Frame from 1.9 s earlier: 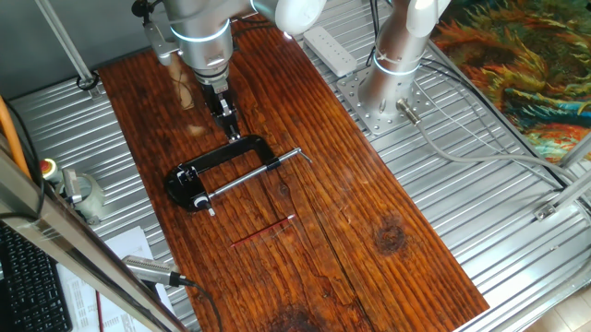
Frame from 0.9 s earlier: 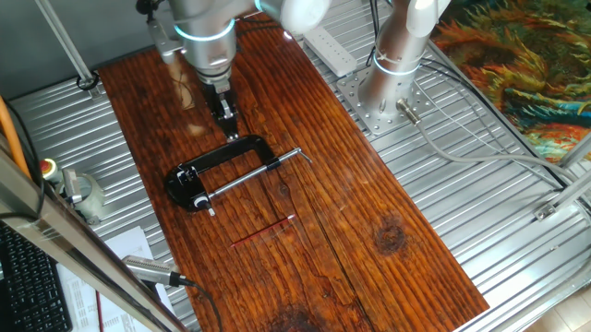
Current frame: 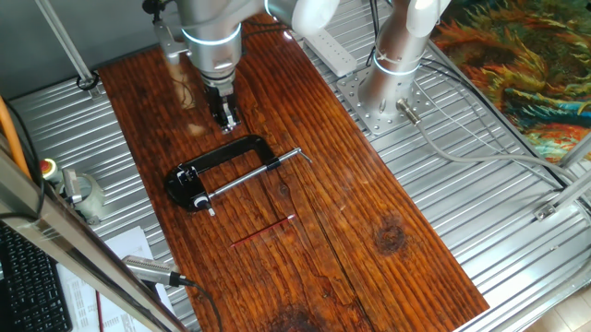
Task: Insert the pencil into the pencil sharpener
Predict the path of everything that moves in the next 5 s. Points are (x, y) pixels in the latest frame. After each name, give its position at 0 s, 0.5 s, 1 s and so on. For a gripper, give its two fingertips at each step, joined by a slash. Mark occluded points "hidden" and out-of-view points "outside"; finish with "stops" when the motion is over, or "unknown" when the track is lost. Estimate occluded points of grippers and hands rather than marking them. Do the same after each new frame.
gripper: (225, 131)/(225, 130) (229, 140)/(229, 140) (232, 157)/(232, 157) stops

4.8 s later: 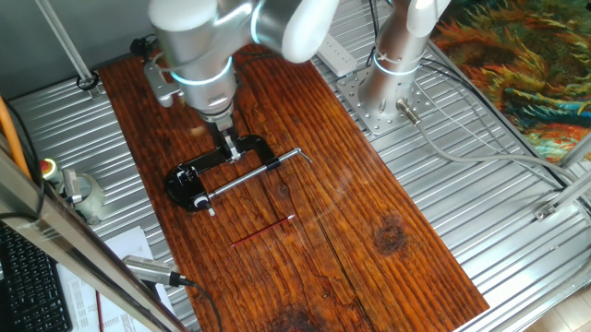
gripper: (232, 158)/(232, 158) (239, 169)/(239, 169) (250, 185)/(250, 185) (250, 184)/(250, 184) (251, 189)/(251, 189) (251, 210)/(251, 210) (255, 228)/(252, 223) (260, 231)/(257, 225) stops

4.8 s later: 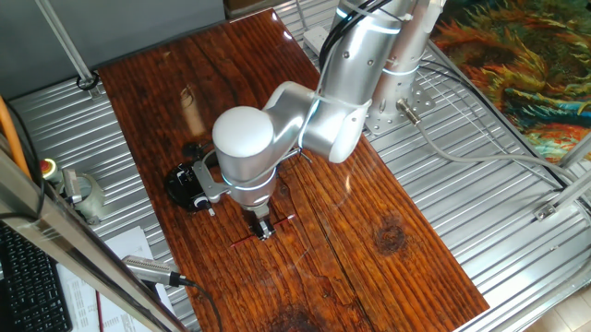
gripper: (260, 234)/(256, 228) (263, 232)/(260, 226) (267, 233)/(263, 227) (269, 232)/(265, 225) (271, 230)/(267, 224) stops

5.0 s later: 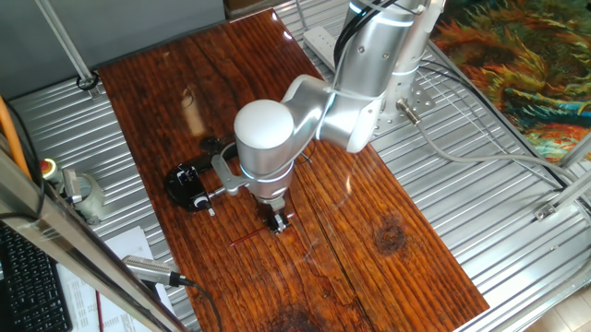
red pencil: (262, 230) (262, 230) (262, 230) (261, 224) (253, 219) (245, 212) (246, 207) (248, 204) (250, 200) (248, 191) (240, 178)
gripper: (273, 228)/(269, 222) (273, 228)/(269, 222) (272, 226)/(271, 224) (272, 221)/(270, 220) (262, 213)/(261, 212) (253, 198)/(251, 198) (250, 193)/(247, 193) (248, 192)/(246, 192) (248, 192)/(246, 192) (246, 187)/(244, 188) (236, 168)/(234, 168)

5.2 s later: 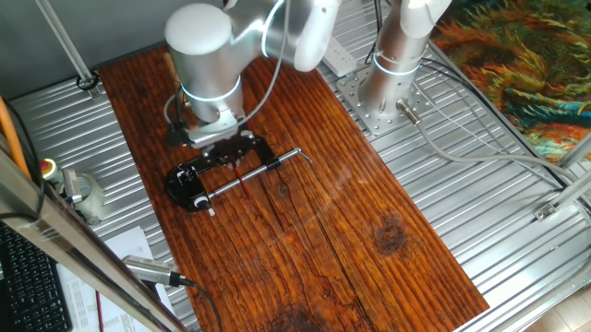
red pencil: (236, 172) (229, 170) (221, 169) (214, 166) (207, 159) (200, 152) (196, 146) (192, 139) (183, 130) (171, 124) (163, 131)
gripper: (233, 163)/(231, 164) (233, 162)/(231, 163) (232, 161)/(230, 162) (212, 160)/(210, 161) (197, 144)/(195, 145) (193, 141)/(192, 142) (193, 141)/(191, 142) (187, 129)/(185, 130) (176, 115)/(174, 116) (168, 115)/(167, 116) (161, 122)/(159, 123)

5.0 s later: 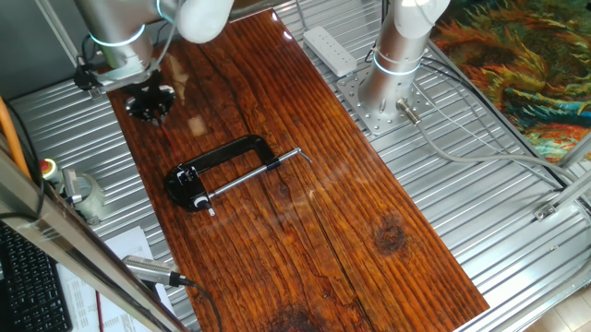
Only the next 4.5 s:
red pencil: (163, 131) (163, 130) (161, 131) (159, 135) (163, 137) (165, 140) (167, 144) (169, 146) stops
gripper: (161, 122)/(159, 123) (162, 121)/(160, 122) (158, 125)/(156, 126) (158, 127)/(156, 128) (162, 130)/(160, 131) (165, 133)/(164, 134) (166, 137)/(164, 138) (168, 138)/(166, 139) stops

